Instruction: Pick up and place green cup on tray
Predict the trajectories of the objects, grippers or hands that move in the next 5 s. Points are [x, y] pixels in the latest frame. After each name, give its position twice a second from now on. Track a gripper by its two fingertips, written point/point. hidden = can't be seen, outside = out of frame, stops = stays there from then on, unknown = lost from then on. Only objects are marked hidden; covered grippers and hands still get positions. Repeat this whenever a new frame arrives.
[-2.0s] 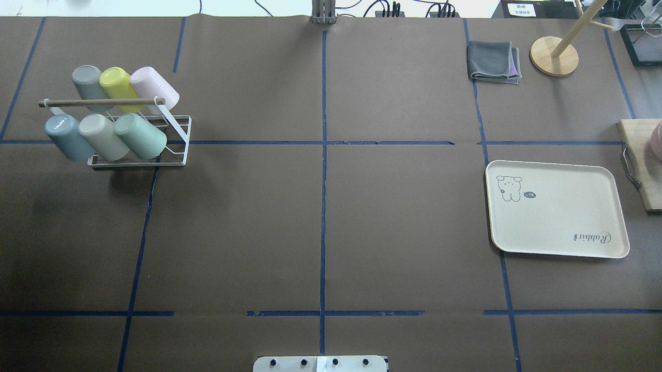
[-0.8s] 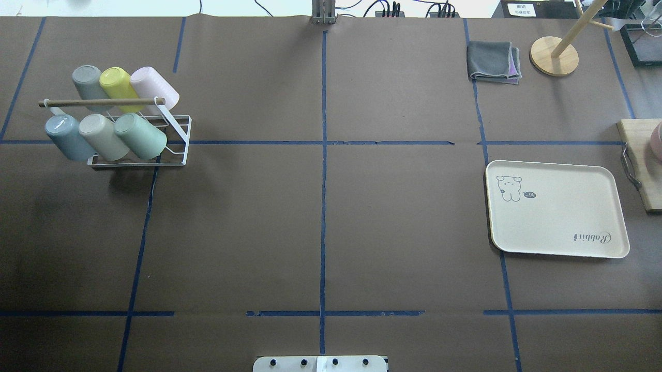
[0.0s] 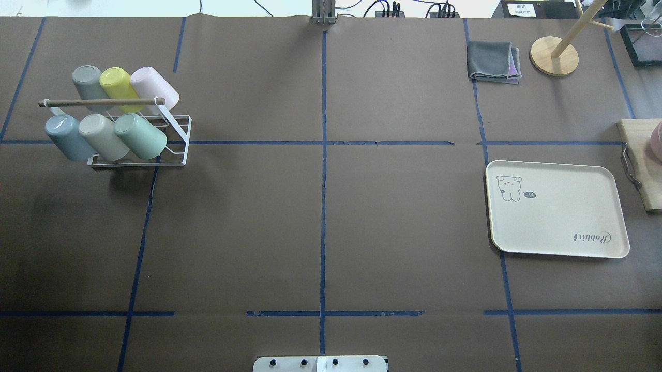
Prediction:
cream rabbit tray: [556, 209] [556, 209] [556, 209] [556, 209] [556, 209] [556, 209] [556, 209] [556, 209] [555, 209] [546, 207] [536, 194]
robot's right gripper: outside outside outside [644, 170]/outside [624, 201]/[659, 204] [609, 211]/[643, 214] [604, 213]/[637, 215] [606, 215]/[633, 217] [614, 217]/[624, 218] [614, 213]/[616, 213] [606, 196]/[608, 197]

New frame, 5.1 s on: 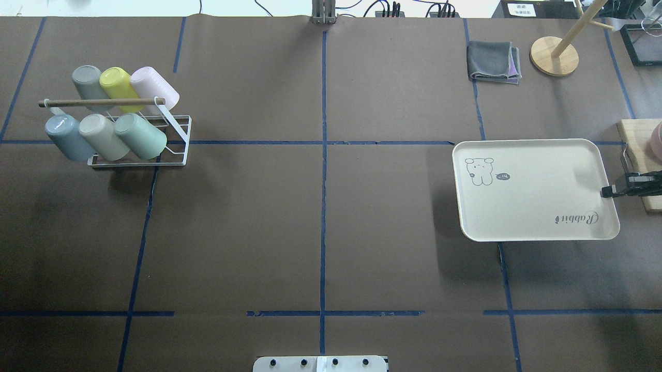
cream rabbit tray: [535, 190] [464, 153] [380, 159] [344, 175] [328, 186] [326, 194] stops
robot's right gripper: [603, 192]/[605, 192] [532, 163]/[534, 163] [449, 170]/[451, 171] [402, 181]/[404, 181] [393, 195]/[395, 195] [386, 197]/[397, 199] [383, 181]/[417, 188] [412, 156]/[451, 166] [452, 151]/[494, 159] [472, 152]/[514, 158] [499, 152]/[542, 154]

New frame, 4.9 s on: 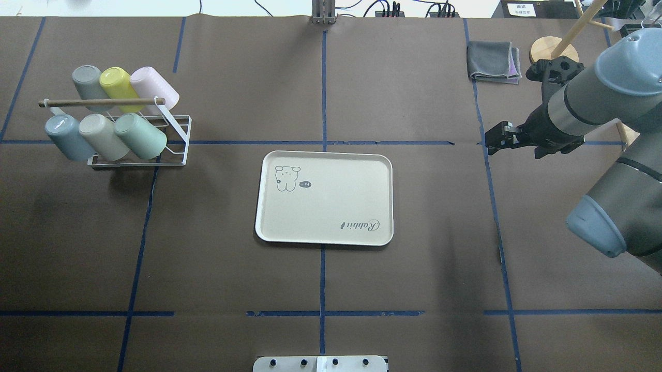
robot's left gripper: outside [25, 75]/[25, 132] [87, 99]/[64, 144] [132, 130]/[102, 166] [149, 142]/[117, 173] [160, 144]/[128, 171] [165, 137]/[132, 163] [158, 124]/[125, 149] [161, 122]/[127, 146] [164, 123]/[131, 147] [166, 121]/[134, 144]
robot's right gripper: [496, 152]/[540, 154] [510, 150]/[553, 151] [515, 148]/[558, 150] [516, 148]/[559, 150] [522, 147]/[566, 148] stops

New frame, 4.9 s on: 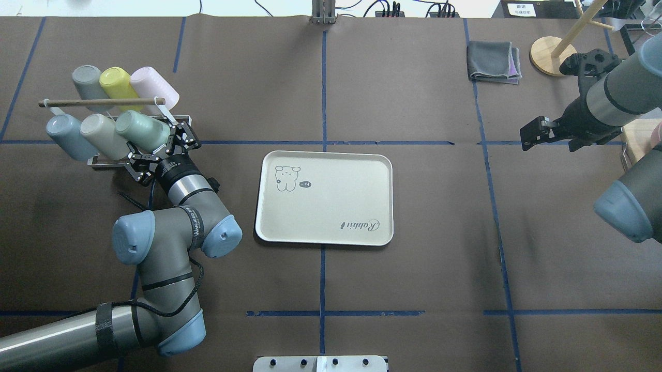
green cup: [143, 131] [142, 132] [142, 132] [139, 134] [139, 134] [139, 134] [138, 134] [136, 134] [134, 132] [130, 126] [129, 122]
robot's left gripper: [166, 121]/[133, 145] [165, 123]/[134, 147] [163, 121]/[131, 145] [155, 120]/[122, 145] [154, 123]/[121, 147] [156, 125]/[122, 148] [157, 127]/[122, 149] [155, 129]/[123, 150] [152, 127]/[127, 143] [148, 120]/[124, 136] [147, 118]/[123, 135]

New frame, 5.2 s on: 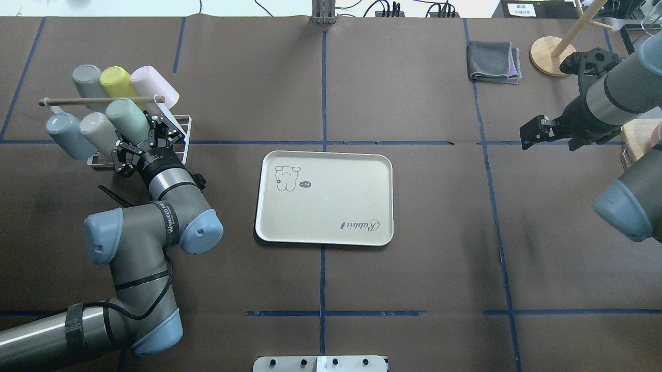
green cup: [128, 121] [127, 118] [121, 115] [113, 111] [102, 97] [103, 91] [135, 105] [174, 116] [203, 128] [231, 140] [257, 152]
robot's left gripper: [147, 117]/[122, 133] [146, 112]/[121, 129] [136, 110]/[110, 127] [133, 106]/[106, 124] [126, 93]/[99, 113] [123, 79]/[103, 107] [149, 88]/[147, 121] [173, 98]/[186, 131] [195, 112]/[218, 140] [222, 130]/[250, 151] [246, 148]/[275, 163]
robot's right gripper: [525, 146]/[568, 147] [525, 146]/[568, 147] [525, 146]/[569, 147] [525, 146]/[569, 148] [525, 146]/[569, 148] [526, 145]/[570, 146] [529, 143]/[573, 145] [531, 141]/[575, 143] [533, 140]/[577, 142] stops

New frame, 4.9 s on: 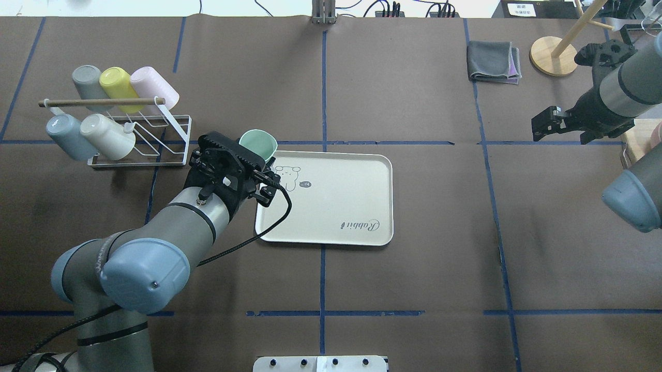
green cup: [255, 150] [266, 164] [276, 171] [287, 175] [294, 174] [301, 173] [310, 171] [317, 167] stops
robot's left gripper: [244, 145]/[273, 161] [256, 158]/[285, 170] [265, 164]/[293, 174] [277, 170]/[305, 178] [291, 169]/[318, 177] [293, 166]/[321, 174] [299, 166]/[325, 173] [308, 163]/[335, 170] [310, 155]/[336, 163] [310, 154]/[338, 162] [304, 154]/[342, 165]

